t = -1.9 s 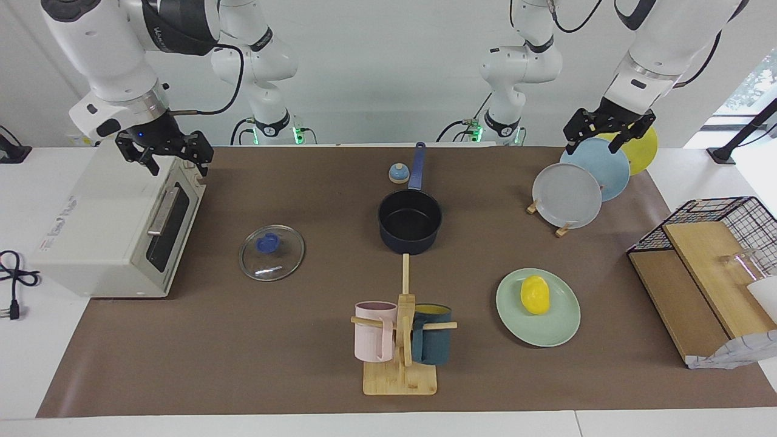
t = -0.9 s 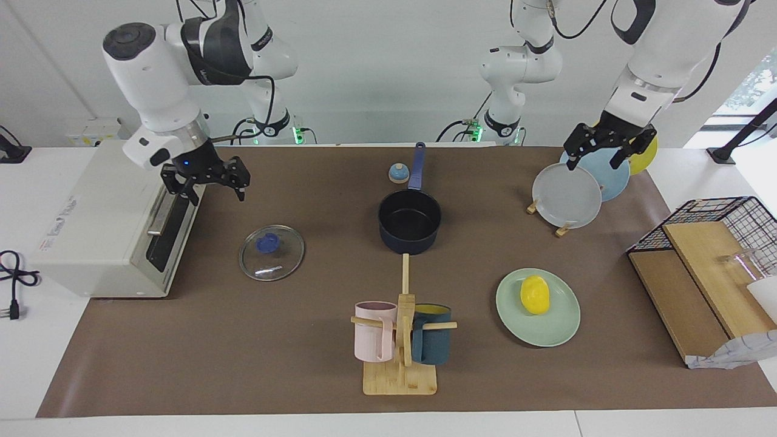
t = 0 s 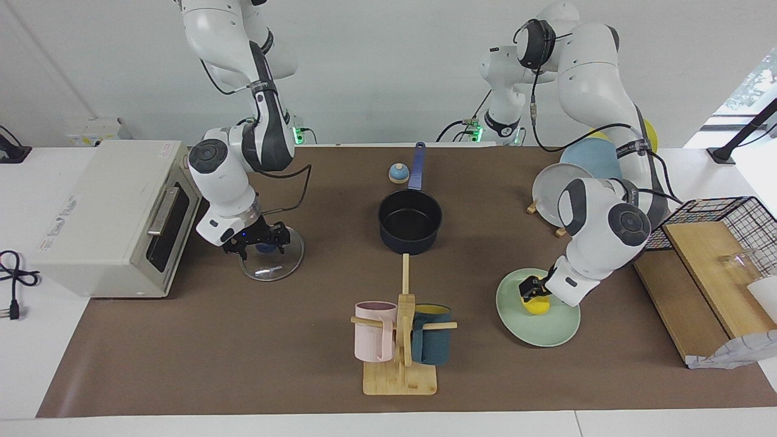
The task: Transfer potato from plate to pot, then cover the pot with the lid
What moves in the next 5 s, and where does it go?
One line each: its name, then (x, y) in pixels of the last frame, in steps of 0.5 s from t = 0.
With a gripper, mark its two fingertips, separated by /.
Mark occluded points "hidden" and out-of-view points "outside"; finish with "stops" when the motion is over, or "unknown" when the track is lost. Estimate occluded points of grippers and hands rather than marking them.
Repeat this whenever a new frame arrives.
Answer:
yellow potato: (534, 294) (534, 293) (536, 280) (468, 237) (421, 212) (414, 216) stops
glass lid with blue knob: (271, 252) (271, 252) (271, 252) (271, 252) (271, 246) (264, 223) (266, 200) (292, 205) (298, 213) (366, 205) (393, 210)
robot's left gripper: (527, 300)/(562, 300) (520, 303)/(553, 303) (530, 290)/(553, 290) (471, 219)/(494, 217) (407, 219)/(428, 219) (401, 222)/(420, 222) (401, 223)/(419, 223) (397, 220)/(423, 221) (447, 204)/(483, 202) (564, 187)/(604, 187) (580, 174)/(621, 174)
robot's right gripper: (246, 257)/(281, 252) (250, 254)/(284, 249) (254, 251)/(284, 247) (259, 251)/(281, 248) (261, 249)/(284, 245) (244, 213)/(270, 208) (255, 200)/(283, 193) (278, 205)/(305, 198) (281, 212)/(307, 205) (349, 202)/(375, 198) (384, 207)/(407, 203)

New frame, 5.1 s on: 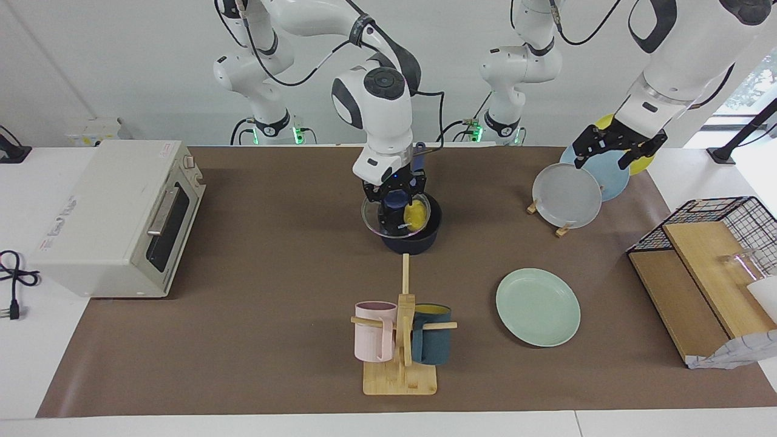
robot's left gripper: (580, 167)/(621, 167) (579, 145)/(621, 145) (575, 148)/(617, 149) (577, 149)/(618, 149) (579, 152)/(620, 151) stops
robot's right gripper: (384, 208)/(408, 204) (399, 209)/(422, 205) (398, 212)/(421, 208) (399, 213)/(421, 209) (396, 211)/(428, 205) (334, 216)/(374, 213) (223, 203)/(268, 201) (162, 178)/(208, 177) (168, 171)/(213, 169) (160, 174)/(205, 173) (160, 174)/(205, 173)

